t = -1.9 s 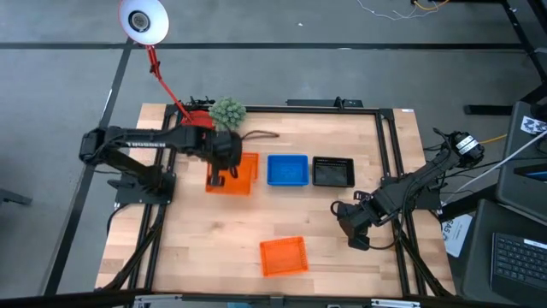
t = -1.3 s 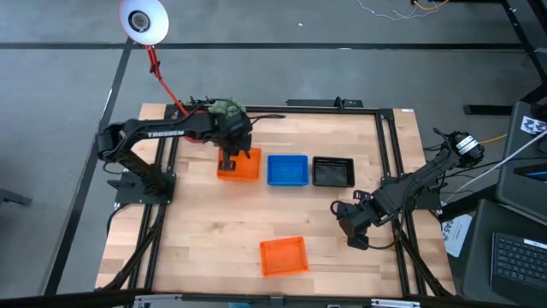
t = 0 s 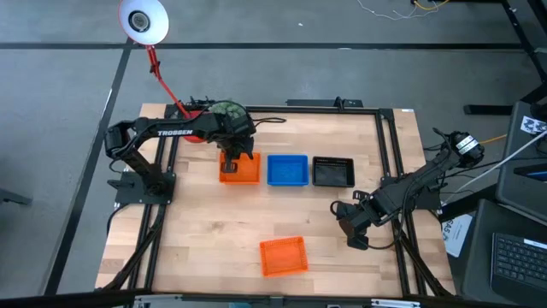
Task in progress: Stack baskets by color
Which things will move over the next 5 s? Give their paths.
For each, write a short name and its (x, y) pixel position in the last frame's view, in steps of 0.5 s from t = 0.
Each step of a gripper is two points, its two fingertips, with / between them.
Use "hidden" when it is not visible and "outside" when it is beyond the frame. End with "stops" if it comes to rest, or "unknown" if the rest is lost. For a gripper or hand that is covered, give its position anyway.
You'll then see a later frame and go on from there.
orange plastic basket: (284, 256) (284, 256) (284, 256) (284, 256) (284, 256) (282, 253) (274, 249) (261, 222) (246, 181) (238, 158) (239, 164)
robot's left gripper: (239, 154)/(239, 156) (239, 157)/(239, 160) (263, 197)/(263, 200) (275, 225)/(276, 231) (280, 237)/(280, 243) (272, 237)/(273, 243) (269, 244)/(269, 245) (236, 179)/(236, 179) (226, 146)/(226, 146) (229, 143)/(229, 143) (232, 155)/(232, 155)

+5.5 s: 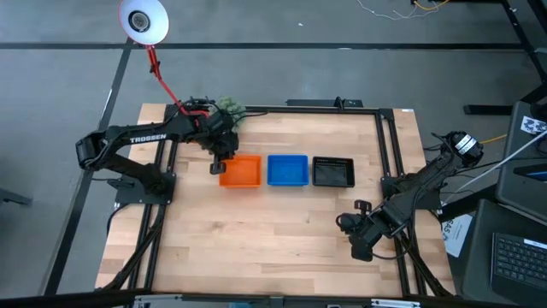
robot's left gripper: (233, 157)/(233, 158) (237, 153)/(237, 156) (228, 156)/(230, 159) (221, 176)/(221, 180) (221, 181)/(220, 185) stops
robot's right gripper: (350, 238)/(351, 232) (350, 238)/(351, 232) (350, 242)/(351, 236) (338, 251)/(336, 244) (339, 257)/(335, 251) (337, 251)/(332, 245) (332, 212)/(330, 206) (340, 207)/(338, 200) (340, 205)/(338, 199) (345, 202)/(343, 196) (347, 200)/(345, 194)

